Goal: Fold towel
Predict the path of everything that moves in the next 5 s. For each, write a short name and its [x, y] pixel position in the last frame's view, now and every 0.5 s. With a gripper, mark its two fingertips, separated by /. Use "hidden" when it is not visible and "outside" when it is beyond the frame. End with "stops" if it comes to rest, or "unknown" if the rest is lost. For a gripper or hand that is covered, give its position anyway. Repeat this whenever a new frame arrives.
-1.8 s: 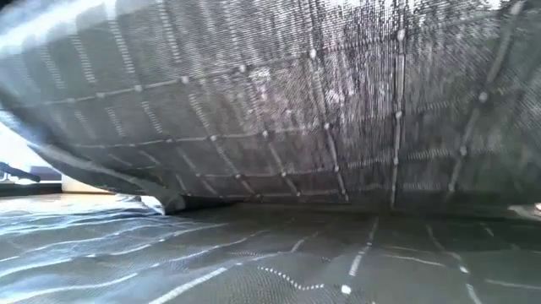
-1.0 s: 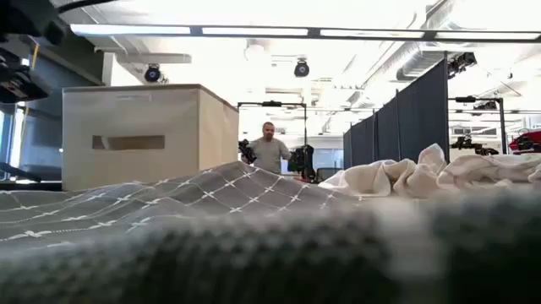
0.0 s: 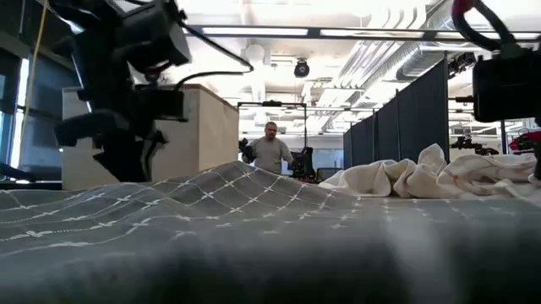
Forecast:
left gripper: [134, 193]/[139, 188] [102, 168]/[107, 164] [73, 144]/[81, 139] [96, 194]/[104, 190] [101, 166]/[106, 163] [104, 176]/[110, 173] [88, 191]/[95, 187] [76, 168]/[84, 164] [76, 179]/[83, 175] [45, 180]/[52, 176] [81, 106]/[87, 102]
right gripper: [539, 194]/[539, 198] [521, 143]/[526, 143] [531, 159]/[539, 160] [539, 215]/[539, 220] outside outside [539, 205]/[539, 209] [539, 215]/[539, 220] [539, 213]/[539, 217] [539, 211]/[539, 215] [538, 126]/[539, 129]

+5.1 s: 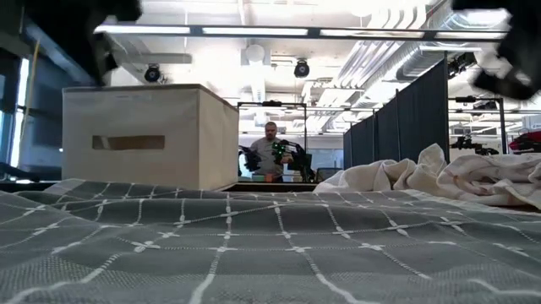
gray checked towel: [265, 245] [265, 245] [265, 245] [265, 245] [267, 245] [265, 245] [266, 237] [266, 200] [271, 181] [275, 187] [262, 165]
left gripper: [98, 86]/[103, 83] [130, 107]/[135, 104] [134, 130]/[139, 127] [132, 138]/[137, 133] [97, 163]/[105, 159] [66, 187]/[78, 182] [74, 191]/[80, 188] [107, 158]/[112, 155] [118, 138]/[123, 135] [89, 127]/[97, 124] [24, 45]/[37, 42]
right gripper: [537, 97]/[539, 100] [440, 110]/[445, 114] [386, 155]/[401, 150] [395, 197]/[407, 203] [394, 200]/[400, 203] [393, 200]/[399, 203] [392, 190]/[398, 193] [387, 142]/[393, 145] [423, 118]/[429, 121] [511, 124]/[518, 127] [539, 57]/[539, 61]

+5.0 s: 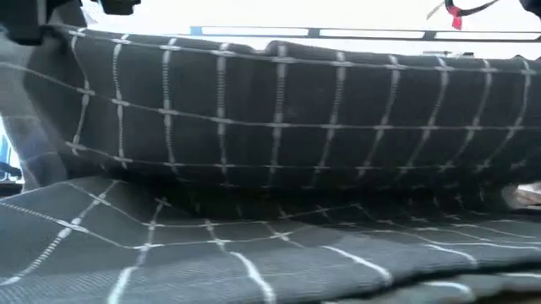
gray checked towel: [262, 165] [266, 156] [256, 220] [264, 241] [252, 218] [240, 203] [232, 200] [232, 200] [232, 200] [260, 194] [246, 187]
left gripper: [24, 45]/[37, 42] outside [0, 139]/[0, 135] [0, 205]/[10, 199] [44, 203]/[53, 199] [77, 138]/[85, 134] [89, 64]/[97, 60] [80, 67]/[86, 62] [32, 130]/[40, 124] [14, 189]/[23, 185] [34, 199]/[42, 195]
right gripper: [539, 57]/[539, 61] outside outside [539, 203]/[539, 207] [454, 186]/[458, 190] [402, 147]/[409, 151] [392, 113]/[403, 117] [393, 154]/[416, 156] [391, 186]/[424, 188] [403, 166]/[416, 167] [333, 147]/[343, 152]

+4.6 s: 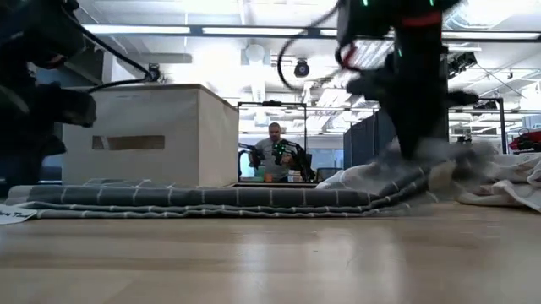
gray checked towel: [266, 193] [241, 186] [216, 180] [190, 173] [196, 177] [200, 180] [209, 185] [220, 188] stops
left gripper: [13, 200]/[22, 196] [39, 199]/[47, 195] [65, 198]/[72, 195] [91, 198]/[96, 194] [123, 156]/[128, 152] [134, 158]/[139, 154] [126, 185]/[132, 181] [119, 190]/[124, 186] [128, 188]/[133, 184] [136, 186]/[142, 182] [140, 189]/[148, 184]
right gripper: [407, 159]/[413, 160] [314, 144]/[325, 150] [222, 129]/[238, 140] [130, 114]/[150, 130] [189, 91]/[201, 102] [215, 111]/[221, 116] [229, 165]/[235, 169] [247, 176]/[253, 180] [251, 170]/[257, 174] [254, 163]/[260, 167] [283, 181]/[291, 184]

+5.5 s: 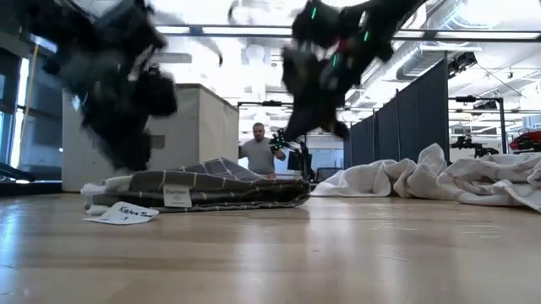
gray checked towel: [198, 187] [198, 187] [76, 188] [51, 187] stops
white towel with red stripes: [499, 179] [499, 179] [499, 179] [499, 179] [499, 179] [499, 179] [499, 179] [499, 179] [499, 179] [494, 170] [469, 125]
left gripper: [125, 175]/[140, 171] [211, 154]/[216, 149] [69, 186]/[78, 182] [93, 171]/[98, 167] [155, 150]/[164, 144] [144, 114]/[165, 106] [153, 87]/[186, 71] [161, 80]/[197, 61] [159, 82]/[192, 66] [163, 84]/[190, 72] [193, 84]/[198, 79]
right gripper: [283, 138]/[289, 142] [305, 66]/[309, 70] [319, 77]/[324, 80] [312, 76]/[317, 79] [314, 66]/[319, 70] [329, 50]/[334, 54] [399, 35]/[441, 55] [466, 61]/[517, 83] [508, 112]/[530, 124] [513, 129]/[515, 132] [374, 8]/[382, 12]

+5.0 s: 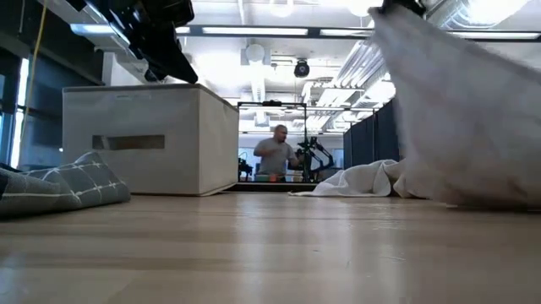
white towel with red stripes: [469, 125] [336, 129] [286, 136] [313, 139] [328, 163] [306, 184] [300, 187] [297, 187] [292, 186] [296, 187] [301, 189]
left gripper: [193, 84]/[198, 79] [193, 84]/[198, 79] [183, 85]/[188, 80] [163, 83]/[185, 79] [162, 81]/[199, 66] [181, 99]/[221, 82] [281, 123]/[295, 113] [302, 139]/[309, 132] [298, 153]/[305, 147] [280, 146]/[287, 141] [259, 133]/[264, 129]
right gripper: [374, 8]/[382, 12] outside outside outside [380, 52]/[385, 54] [390, 72]/[399, 70] [384, 46]/[396, 50] [384, 35]/[395, 42] [387, 31]/[395, 39] [394, 28]/[403, 37] [404, 26]/[412, 37]

